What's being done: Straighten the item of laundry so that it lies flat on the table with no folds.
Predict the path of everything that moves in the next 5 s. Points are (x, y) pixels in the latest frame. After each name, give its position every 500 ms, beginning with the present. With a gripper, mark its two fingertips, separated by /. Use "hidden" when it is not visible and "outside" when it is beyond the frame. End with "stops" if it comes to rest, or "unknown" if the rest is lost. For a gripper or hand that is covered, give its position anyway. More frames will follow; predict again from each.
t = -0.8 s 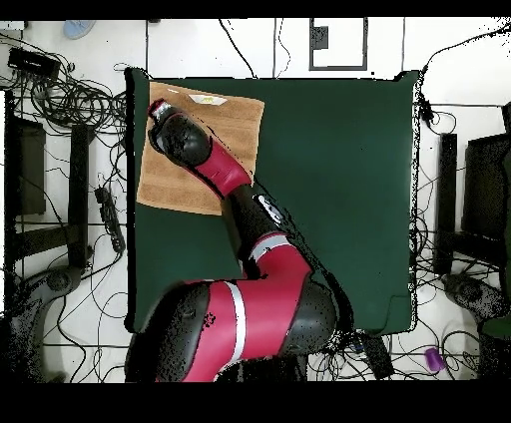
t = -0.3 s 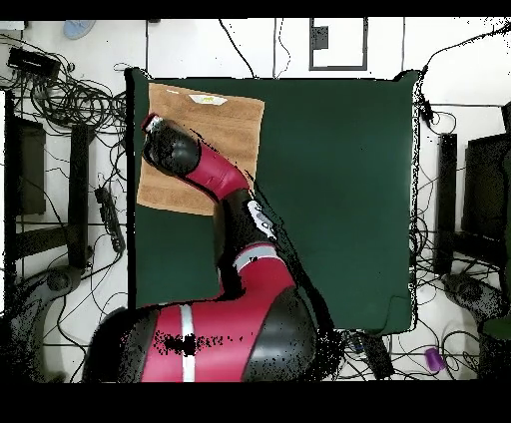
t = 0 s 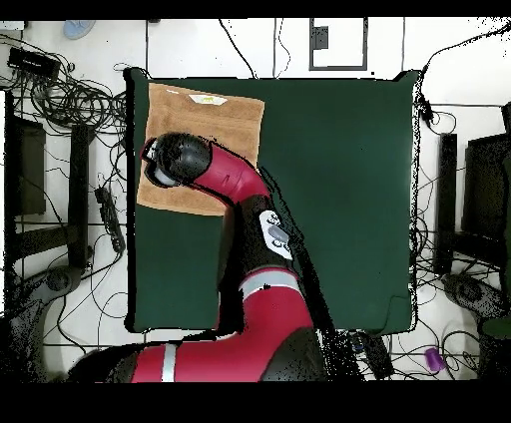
tan towel: (200, 151) (200, 151) (200, 151) (200, 151) (200, 151) (200, 151) (200, 151) (200, 151) (200, 151) (201, 151) (211, 155)
gripper: (154, 153)/(169, 162) (177, 154)/(192, 163) (213, 154)/(228, 163) (232, 155)/(246, 163) (236, 161)/(250, 168) (236, 164)/(250, 171) (238, 167)/(251, 174) (241, 173)/(250, 178) (243, 175)/(243, 175) (243, 175)/(243, 175) (258, 174)/(258, 174)

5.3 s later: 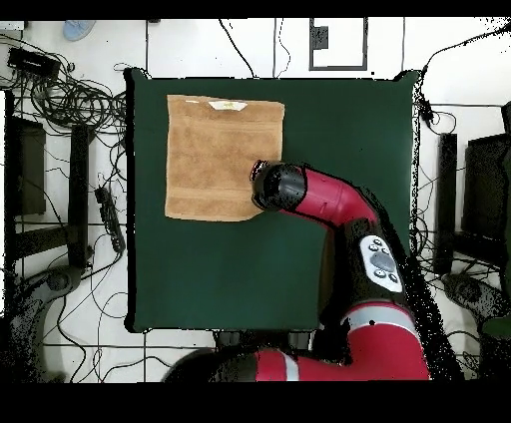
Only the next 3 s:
tan towel: (224, 159) (260, 169) (275, 173) stops
gripper: (272, 174)/(272, 174) (308, 183)/(308, 183) (315, 180)/(323, 184) (311, 175)/(327, 183) (311, 176)/(326, 183) (311, 179)/(326, 186) (332, 205)/(349, 214)

